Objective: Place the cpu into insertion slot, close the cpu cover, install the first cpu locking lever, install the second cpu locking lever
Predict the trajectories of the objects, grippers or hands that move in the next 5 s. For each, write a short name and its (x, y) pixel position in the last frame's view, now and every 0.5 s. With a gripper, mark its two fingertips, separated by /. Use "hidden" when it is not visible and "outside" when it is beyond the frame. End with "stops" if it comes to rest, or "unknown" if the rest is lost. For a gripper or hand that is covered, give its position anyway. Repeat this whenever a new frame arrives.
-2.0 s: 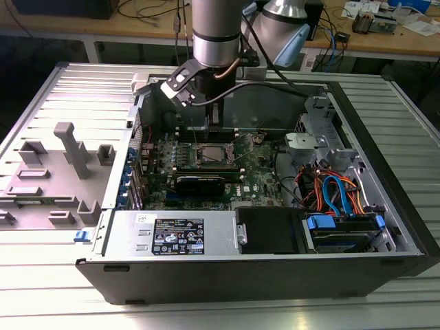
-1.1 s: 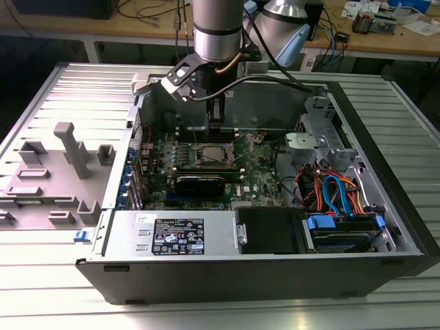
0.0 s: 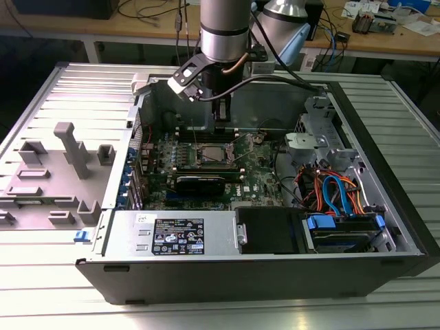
gripper: (219, 134)/(219, 134) (219, 134)/(219, 134) (219, 134)/(219, 134) (221, 134)/(221, 134) (223, 134)/(223, 134) (225, 133)/(225, 133) (232, 134)/(232, 133) (235, 134)/(235, 134) stops

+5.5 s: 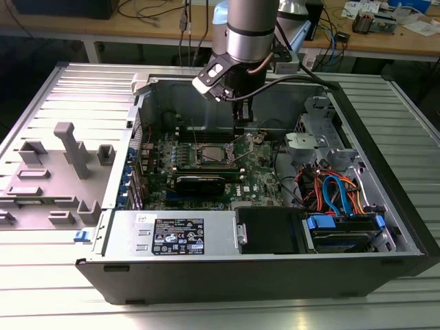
gripper: (238, 134)/(238, 134) (240, 134)/(240, 134) (242, 134)/(242, 134) (244, 134)/(244, 134) (244, 134)/(244, 134) (245, 134)/(245, 134) stops

